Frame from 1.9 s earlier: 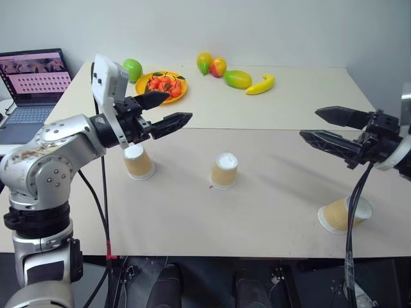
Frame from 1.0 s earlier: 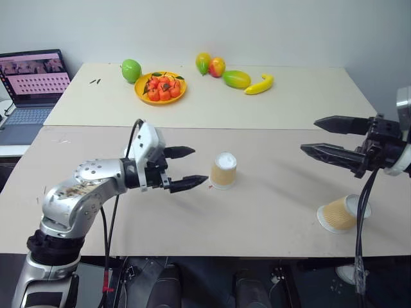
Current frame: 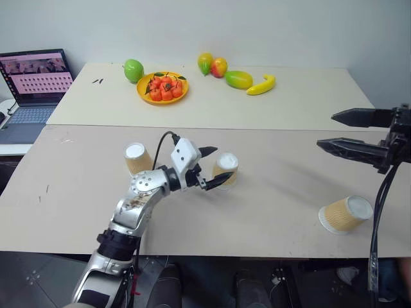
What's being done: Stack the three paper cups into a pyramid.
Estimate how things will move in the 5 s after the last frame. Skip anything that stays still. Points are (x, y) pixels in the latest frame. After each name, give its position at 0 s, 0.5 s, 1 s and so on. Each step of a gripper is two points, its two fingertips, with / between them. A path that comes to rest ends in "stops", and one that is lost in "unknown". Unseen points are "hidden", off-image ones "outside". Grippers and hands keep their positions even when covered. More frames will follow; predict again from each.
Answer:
brown paper cup: (224, 171) (224, 171) (230, 175) (236, 197) (239, 196) (243, 201) stops
brown paper cup: (139, 162) (139, 162) (139, 162) (139, 162) (139, 162) hidden (139, 162) (139, 162) (139, 162) (139, 162) (153, 160)
left gripper: (218, 148)/(234, 172) (225, 148)/(241, 171) (233, 152)/(244, 170) (245, 176)/(251, 199) (246, 152)/(257, 179) (222, 84)/(245, 107) (136, 93)/(172, 107) (105, 133)/(140, 138) (116, 153)/(145, 157) (127, 139)/(153, 144) (148, 137)/(168, 146)
right gripper: (331, 117)/(316, 142) (345, 111)/(328, 138) (344, 112)/(326, 139) (339, 116)/(321, 142) (339, 113)/(320, 139) (331, 112)/(313, 137) (301, 118)/(291, 142) (290, 118)/(283, 144) (297, 114)/(289, 140) (304, 111)/(295, 139) (304, 114)/(295, 141)

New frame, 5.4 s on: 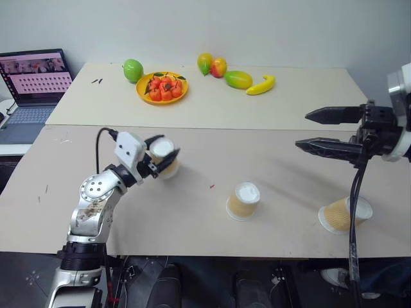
brown paper cup: (164, 158) (189, 177) (206, 189) (211, 196) (214, 201) stops
left gripper: (164, 135)/(180, 148) (195, 155)/(206, 172) (215, 168)/(224, 186) (221, 173)/(231, 194) (224, 175)/(235, 202) (232, 164)/(245, 194) (233, 128)/(249, 160) (227, 115)/(238, 148) (239, 119)/(247, 151) (233, 117)/(241, 150) (231, 116)/(241, 149)
right gripper: (304, 116)/(295, 143) (313, 120)/(301, 147) (322, 125)/(308, 153) (319, 133)/(307, 161) (317, 133)/(306, 160) (314, 131)/(303, 158) (320, 136)/(307, 161) (365, 158)/(342, 175) (392, 201)/(364, 210) (367, 201)/(342, 210) (365, 194)/(342, 203)

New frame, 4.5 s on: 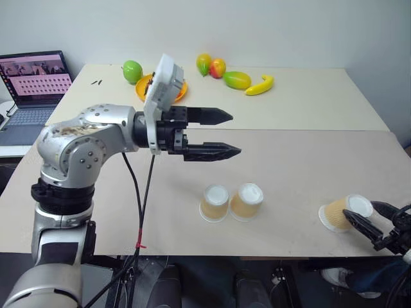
brown paper cup: (344, 214) (345, 210) (319, 175) (281, 161) (260, 167) (239, 174) (238, 179) (239, 181) stops
left gripper: (233, 117)/(241, 150) (231, 116)/(241, 149) (227, 120)/(237, 152) (222, 124)/(232, 155) (221, 125)/(232, 157) (221, 127)/(232, 158) (213, 135)/(220, 168) (207, 140)/(212, 174) (209, 137)/(214, 170) stops
right gripper: (367, 201)/(342, 210) (365, 194)/(342, 203) (334, 153)/(316, 172) (286, 133)/(279, 163) (264, 140)/(258, 169) (241, 147)/(237, 176) (239, 154)/(236, 181) (241, 156)/(237, 187) (244, 158)/(239, 194) (245, 154)/(241, 187) (251, 147)/(248, 179)

